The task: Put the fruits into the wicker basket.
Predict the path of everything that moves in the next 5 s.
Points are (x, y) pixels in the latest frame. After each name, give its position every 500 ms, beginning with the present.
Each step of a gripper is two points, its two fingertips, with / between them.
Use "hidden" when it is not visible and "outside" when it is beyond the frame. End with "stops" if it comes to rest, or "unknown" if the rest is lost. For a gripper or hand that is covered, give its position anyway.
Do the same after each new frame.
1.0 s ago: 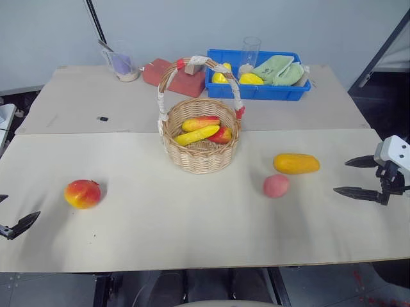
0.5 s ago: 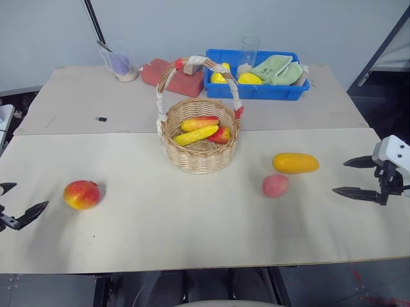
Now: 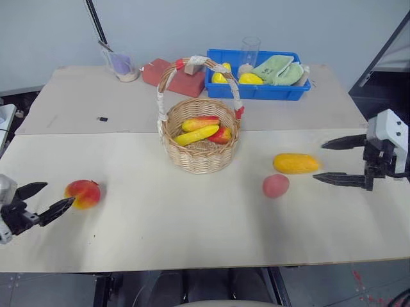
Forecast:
red-yellow pomegranate: (82, 194) (82, 194) (80, 190) (149, 146) (197, 125) (215, 145) (215, 145) (213, 145) (213, 145) (216, 145) (211, 145)
pink peach: (276, 186) (276, 186) (276, 186) (276, 186) (276, 186) (277, 186) (278, 185) (271, 177) (234, 151) (195, 139) (190, 142)
left gripper: (48, 184)/(76, 197) (66, 185)/(90, 195) (74, 185)/(96, 192) (145, 142)/(165, 153) (192, 117)/(208, 139) (196, 145)/(203, 177) (188, 168)/(192, 205) (169, 166)/(178, 199) (158, 155)/(172, 188) (156, 143)/(172, 175) (174, 159)/(185, 195)
right gripper: (321, 146)/(313, 176) (278, 134)/(278, 173) (266, 131)/(267, 170) (277, 129)/(272, 165) (289, 133)/(278, 167) (295, 156)/(284, 185) (283, 169)/(274, 194) (275, 168)/(268, 187) (251, 138)/(241, 160) (231, 116)/(217, 144) (295, 153)/(288, 180)

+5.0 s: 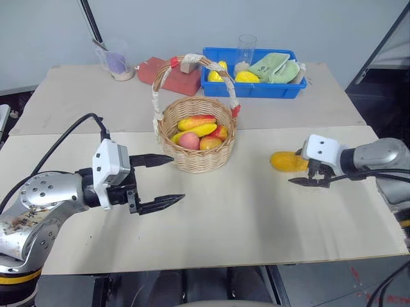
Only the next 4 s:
red-yellow pomegranate: (211, 145) (211, 145) (211, 145) (215, 145) (213, 144) (212, 144) (214, 144) (222, 141) (277, 136)
pink peach: (190, 142) (191, 142) (192, 142) (195, 142) (194, 141) (194, 140) (195, 140) (203, 137) (259, 129)
orange papaya: (293, 162) (294, 159) (242, 138) (200, 118) (185, 128) (176, 134) (177, 134) (190, 124) (248, 116)
wicker basket: (201, 128) (201, 128) (201, 128) (200, 128) (198, 128) (196, 128) (197, 128) (209, 123) (270, 116)
yellow banana: (197, 133) (197, 133) (197, 133) (197, 132) (196, 127) (196, 125) (197, 125) (213, 129) (271, 124)
long red-yellow mango: (201, 123) (201, 123) (201, 123) (201, 123) (199, 123) (198, 123) (199, 123) (213, 121) (271, 116)
red-yellow apple: (218, 133) (218, 133) hidden (219, 133) (217, 133) (216, 132) (217, 132) (228, 132) (285, 130)
left gripper: (174, 159)/(185, 195) (176, 157)/(188, 193) (156, 150)/(172, 183) (144, 142)/(163, 172) (151, 141)/(169, 171) (160, 138)/(176, 169) (160, 139)/(177, 169) (164, 138)/(181, 168) (169, 136)/(185, 166)
right gripper: (295, 153)/(288, 180) (291, 150)/(289, 166) (247, 127)/(240, 145) (213, 105)/(202, 123) (240, 109)/(224, 131) (256, 101)/(232, 119) (236, 100)/(222, 106) (245, 102)/(236, 104) (306, 104)/(299, 104)

